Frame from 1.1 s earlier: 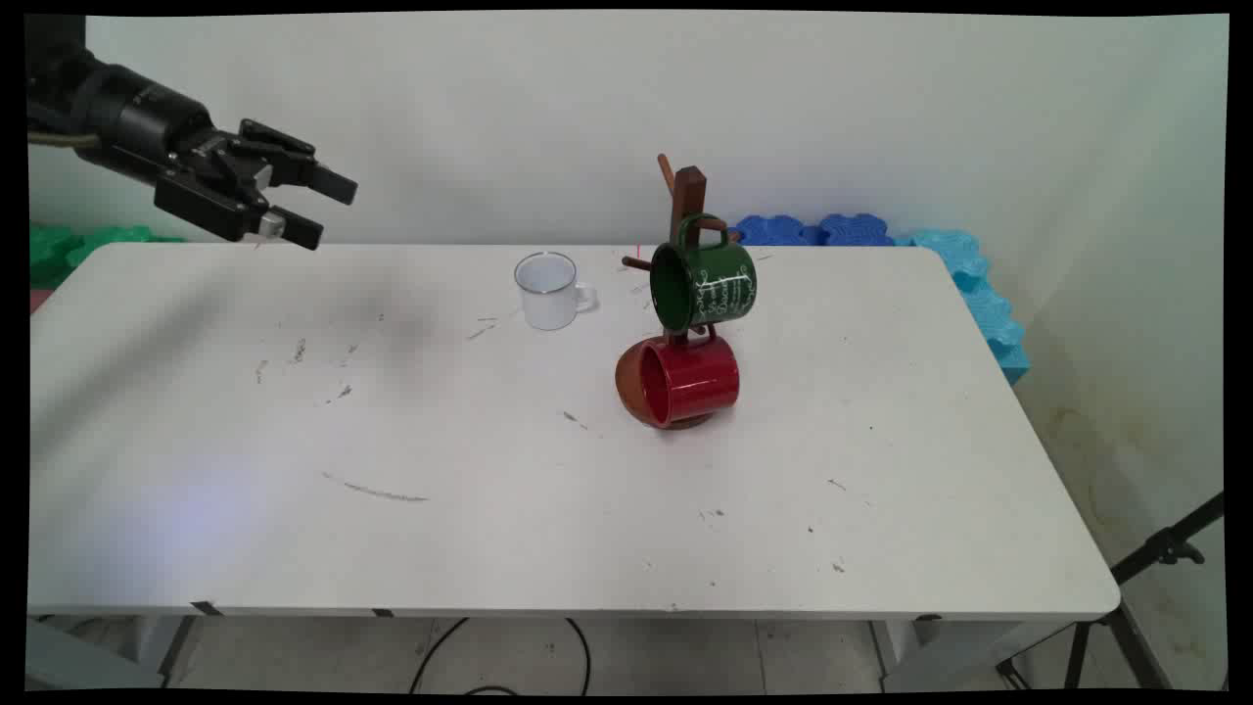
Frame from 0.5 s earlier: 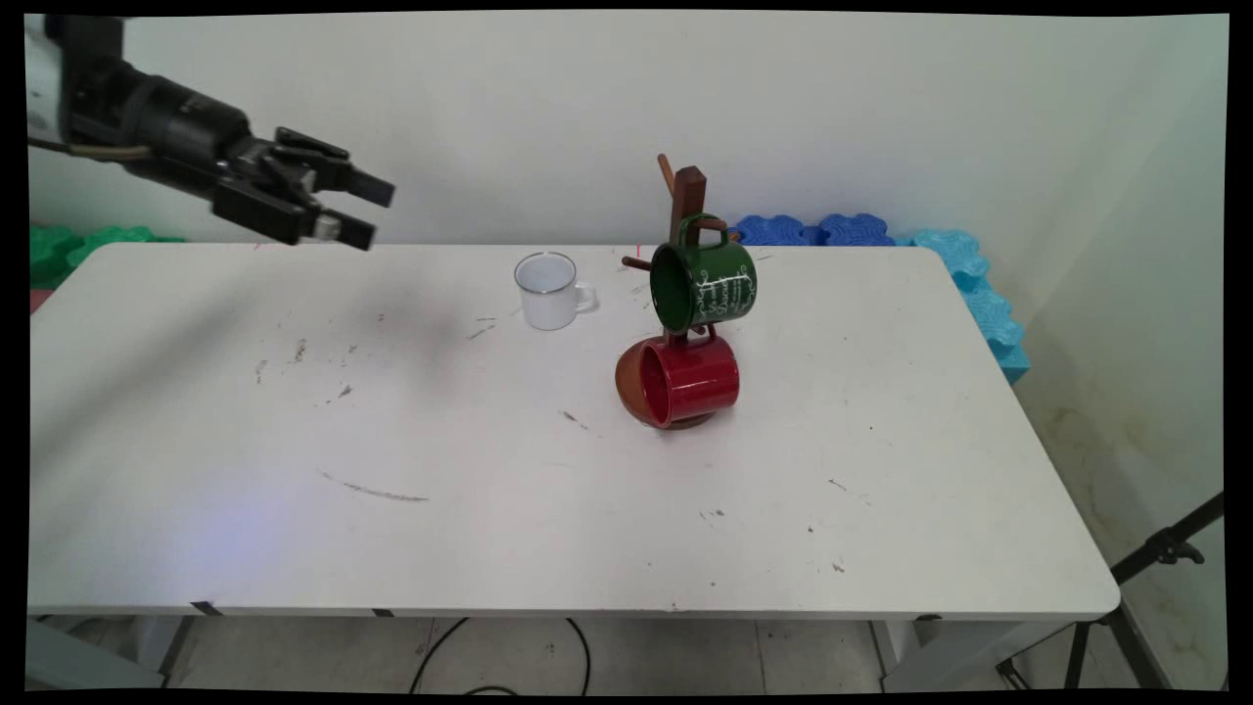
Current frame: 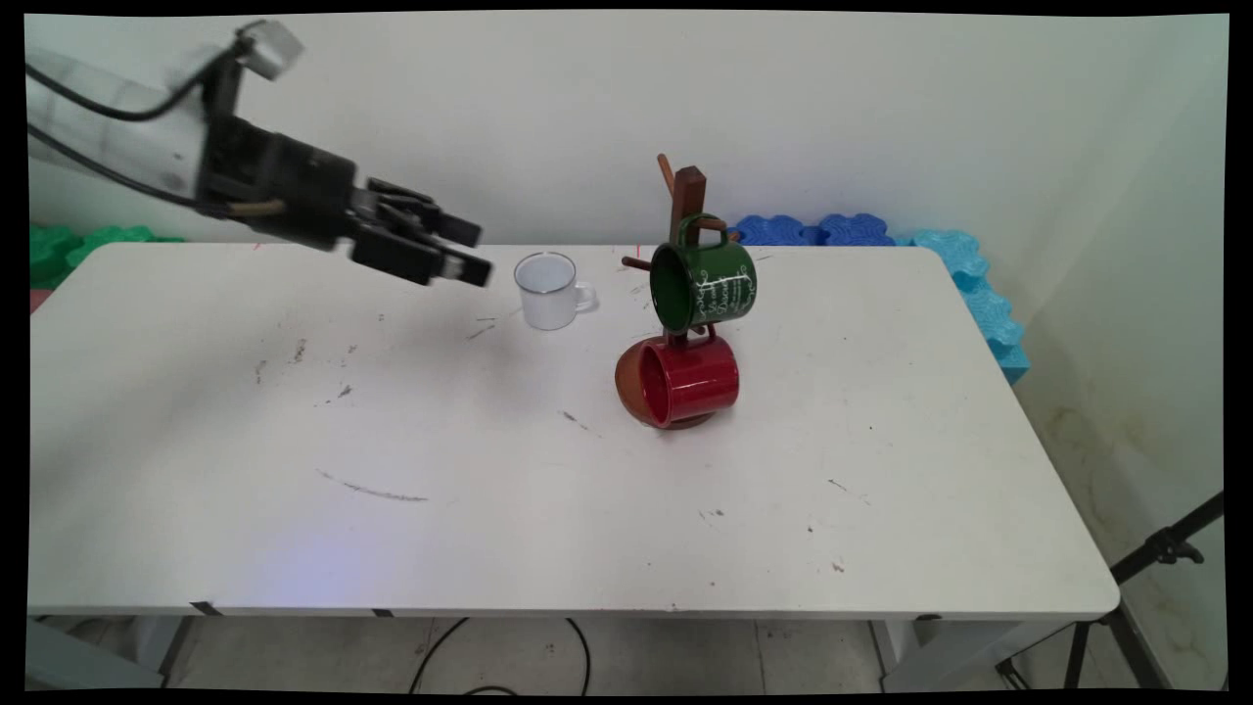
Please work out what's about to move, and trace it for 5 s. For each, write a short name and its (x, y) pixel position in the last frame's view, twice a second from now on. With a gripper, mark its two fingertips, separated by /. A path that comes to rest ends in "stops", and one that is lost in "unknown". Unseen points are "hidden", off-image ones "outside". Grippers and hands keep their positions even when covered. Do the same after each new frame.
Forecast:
black robot gripper: (478, 237)/(488, 274) (561, 263)/(592, 300) (629, 273)/(669, 312) (677, 280)/(718, 318) (691, 283)/(730, 319) (702, 285)/(738, 320) (713, 291)/(737, 314) (723, 297)/(729, 303) (726, 300)/(732, 306) (730, 303)/(736, 308) (720, 306)/(725, 312)

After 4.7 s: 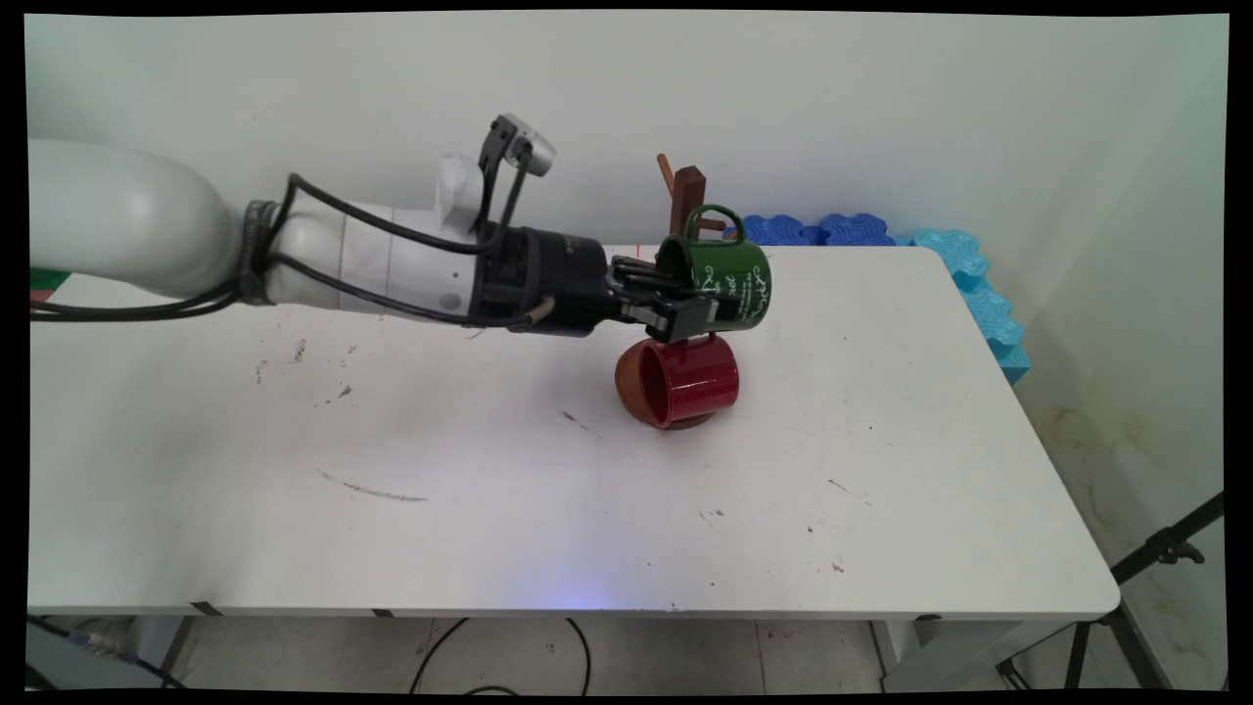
green mug with white lettering: (713, 278) (694, 278) (641, 273) (585, 267) (522, 273) (457, 314) (435, 359) (444, 397) (461, 425) (472, 438) (482, 451)
black robot gripper: (732, 304)/(738, 309) (708, 307)/(714, 315) (649, 303)/(653, 311) (586, 299)/(589, 307) (517, 307)/(518, 315) (445, 347)/(445, 355) (424, 391)/(424, 399) (433, 427)/(434, 435) (450, 451)/(452, 459) (462, 462)/(464, 470) (474, 472)/(476, 480)

